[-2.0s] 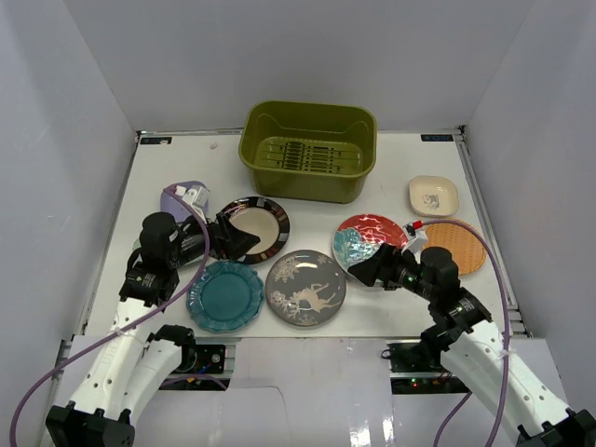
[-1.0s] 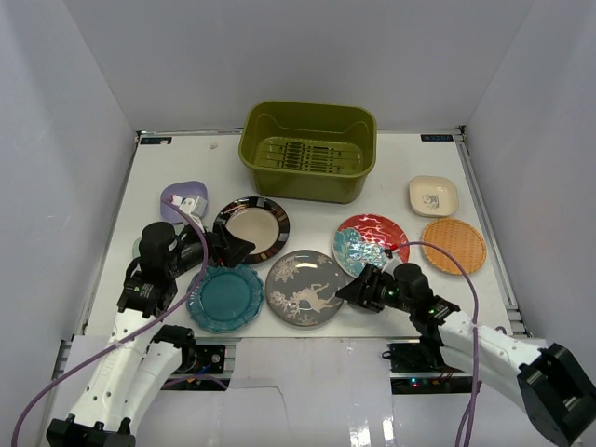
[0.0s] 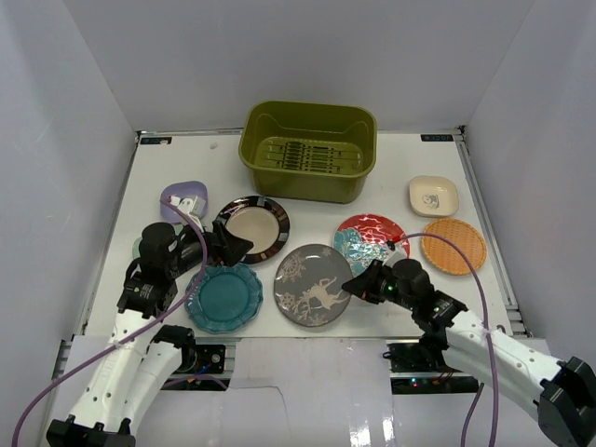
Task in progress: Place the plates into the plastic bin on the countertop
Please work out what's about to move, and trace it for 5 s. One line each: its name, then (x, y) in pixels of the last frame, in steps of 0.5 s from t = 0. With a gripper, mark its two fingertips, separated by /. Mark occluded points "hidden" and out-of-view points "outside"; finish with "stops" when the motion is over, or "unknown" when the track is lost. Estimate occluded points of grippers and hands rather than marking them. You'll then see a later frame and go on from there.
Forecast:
gray reindeer plate: (313, 285) (316, 136) (306, 126) (305, 145) (309, 158) (312, 162) (313, 163) (313, 163) (313, 163) hidden (313, 163)
red and teal floral plate: (371, 248) (371, 248) (371, 248) (371, 248) (371, 248) (371, 248) (371, 249) (357, 254) (333, 215) (321, 149) (313, 146)
robot's left gripper: (230, 238)/(252, 242) (230, 239)/(251, 242) (250, 248)/(266, 247) (281, 261)/(297, 260) (313, 262)/(332, 262) (325, 257)/(341, 255) (339, 247)/(341, 246) (328, 253)/(328, 253) (298, 207)/(298, 207) (286, 142)/(286, 142) (284, 139)/(284, 139)
robot's right gripper: (343, 285)/(343, 285) (348, 143)/(348, 143) (332, 122)/(333, 122) (329, 146)/(330, 147) (327, 156)/(343, 159) (315, 151)/(339, 153) (313, 186)/(333, 185) (334, 218)/(351, 212) (354, 220)/(370, 213) (347, 208)/(370, 203) (343, 218)/(364, 213)

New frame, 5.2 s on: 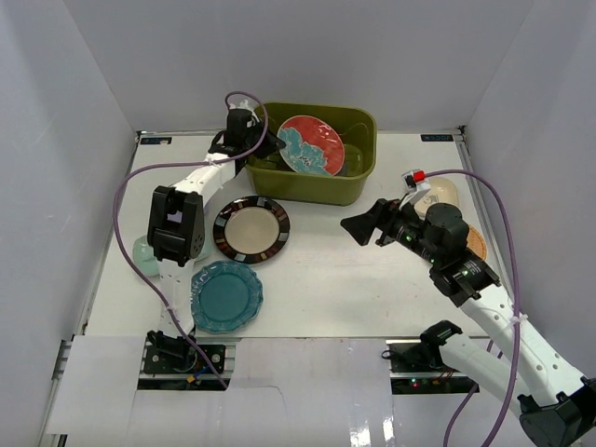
dark-rimmed beige plate: (251, 229) (251, 229) (251, 229) (251, 229) (251, 229) (257, 232) (281, 230) (293, 177) (314, 140) (312, 152) (313, 155)
robot's left gripper: (284, 143)/(284, 143) (276, 157)/(291, 149) (266, 145)/(289, 137) (241, 127)/(269, 124) (206, 189)/(236, 190) (204, 233)/(232, 233) stops
robot's right gripper: (341, 220)/(362, 215) (339, 220)/(359, 216) (333, 230)/(353, 230) (314, 242)/(328, 244) (276, 244)/(289, 249) (275, 236)/(277, 237) (311, 251)/(311, 251) (331, 163)/(331, 163) (340, 133)/(341, 133) (330, 148)/(339, 153) (319, 150)/(342, 157)

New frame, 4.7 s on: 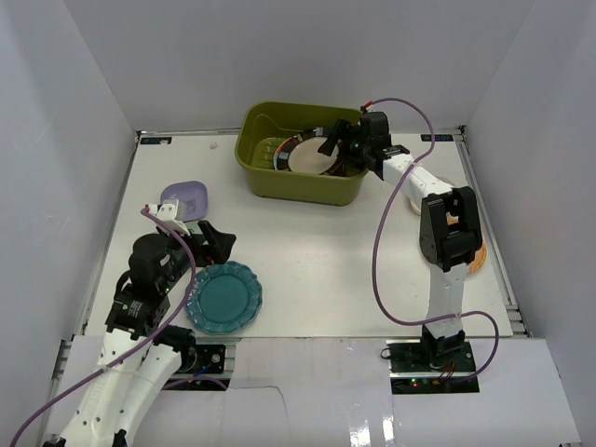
teal scalloped plate: (224, 296) (224, 296) (224, 296) (224, 296) (224, 297) (248, 288) (287, 173) (306, 128) (307, 149) (310, 155) (316, 156)
robot's left gripper: (206, 235)/(234, 235) (205, 234)/(233, 234) (203, 234)/(231, 233) (202, 234)/(230, 232) (201, 234)/(229, 232) (201, 233)/(229, 232) (197, 233)/(226, 231) (202, 245)/(227, 233) (185, 275)/(202, 250) (178, 292)/(189, 263) (175, 283)/(180, 256)
robot's right gripper: (321, 149)/(341, 159) (310, 153)/(335, 154) (282, 268)/(299, 260) (260, 291)/(273, 289) (247, 290)/(254, 290) (278, 296)/(279, 296) (328, 151)/(329, 151) (334, 132)/(334, 132) (330, 143)/(335, 146) (322, 133)/(341, 143) (327, 116)/(346, 120)

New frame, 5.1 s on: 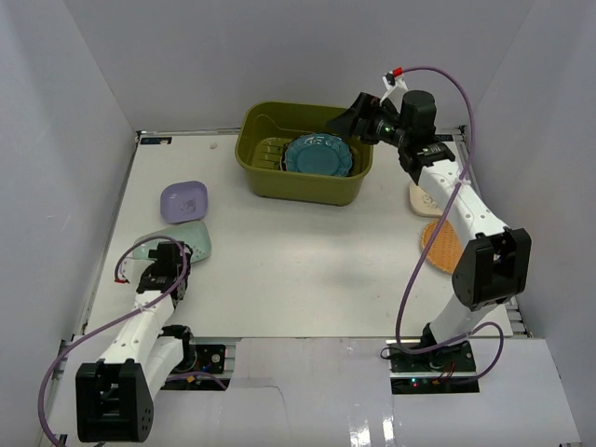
mint rectangular plate: (171, 248) (174, 248) (187, 250) (210, 251) (244, 254) (256, 248) (283, 183) (316, 104) (318, 128) (316, 144) (316, 151)
purple square plate: (183, 201) (183, 201) (183, 201) (183, 201) (183, 201) (183, 201) (183, 201) (183, 201) (183, 201) (193, 203) (205, 166)
robot's left gripper: (176, 284)/(180, 259) (175, 270)/(176, 265) (174, 269)/(174, 269) (194, 266)/(194, 266) (227, 263)/(227, 263) (232, 254)/(232, 253) (190, 205)/(211, 188) (173, 231)/(185, 205) (178, 232)/(186, 210) (180, 221)/(180, 221) (176, 170)/(176, 170)
robot's right gripper: (326, 124)/(345, 128) (308, 152)/(326, 152) (312, 152)/(330, 151) (291, 237)/(308, 232) (271, 256)/(290, 249) (273, 250)/(274, 250) (297, 190)/(297, 190) (333, 115)/(333, 115) (334, 141)/(335, 141) (329, 149)/(332, 150) (317, 147)/(338, 153)

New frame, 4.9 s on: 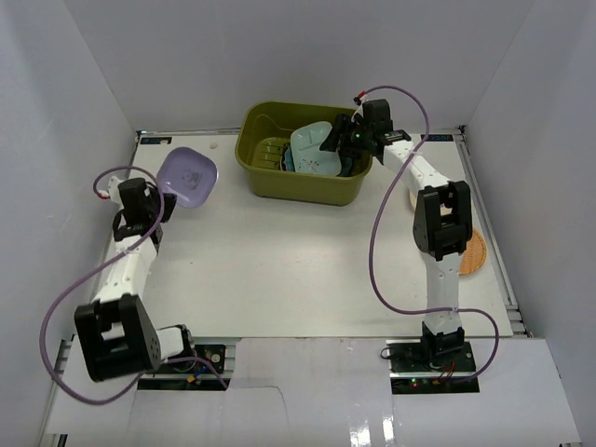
purple square plate: (187, 177) (269, 127) (316, 130) (318, 147) stops
cream square plate: (434, 196) (434, 196) (434, 196) (434, 196) (434, 195) (432, 178) (425, 185) (420, 196) (423, 197) (420, 198) (416, 193)
robot's left gripper: (174, 195)/(174, 195) (243, 118)/(243, 118) (301, 134)/(301, 134) (286, 144)/(310, 134) (278, 125)/(303, 119) (267, 189)/(290, 195) (249, 214)/(272, 224) (244, 230)/(269, 239) (245, 239)/(269, 249) stops
robot's right gripper: (320, 148)/(335, 153) (329, 118)/(353, 123) (431, 157)/(443, 164) (455, 192)/(473, 208) (452, 198)/(463, 209) (455, 186)/(455, 186) (448, 181)/(448, 181) (459, 116)/(459, 116) (433, 194)/(447, 204) (439, 201)/(451, 208) (438, 208)/(439, 208)

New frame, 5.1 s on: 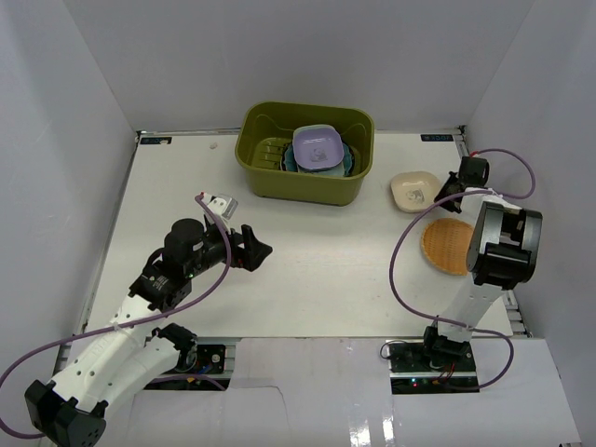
cream square plate: (416, 191) (370, 113) (319, 138) (318, 154) (319, 156) (319, 156) (319, 156) (319, 156) hidden hidden hidden
orange woven plate: (453, 246) (453, 246) (453, 246) (453, 246) (453, 246) (442, 213) (411, 118) (313, 137) (316, 154) stops
robot's left gripper: (247, 237)/(271, 248) (245, 236)/(270, 247) (242, 234)/(267, 245) (240, 233)/(265, 245) (241, 236)/(266, 250) (240, 236)/(265, 249) (230, 227)/(258, 237) (212, 228)/(243, 231) (205, 227)/(237, 227) (185, 215)/(218, 215) (176, 216)/(208, 219)
robot's right gripper: (439, 202)/(439, 202) (403, 119)/(403, 119) (340, 143)/(342, 143) (388, 156)/(409, 167) (470, 260)/(483, 289) (445, 257)/(445, 257) (425, 146)/(425, 146) (334, 144)/(334, 144) (331, 138)/(352, 151) (364, 148)/(389, 155) (393, 181)/(419, 184)

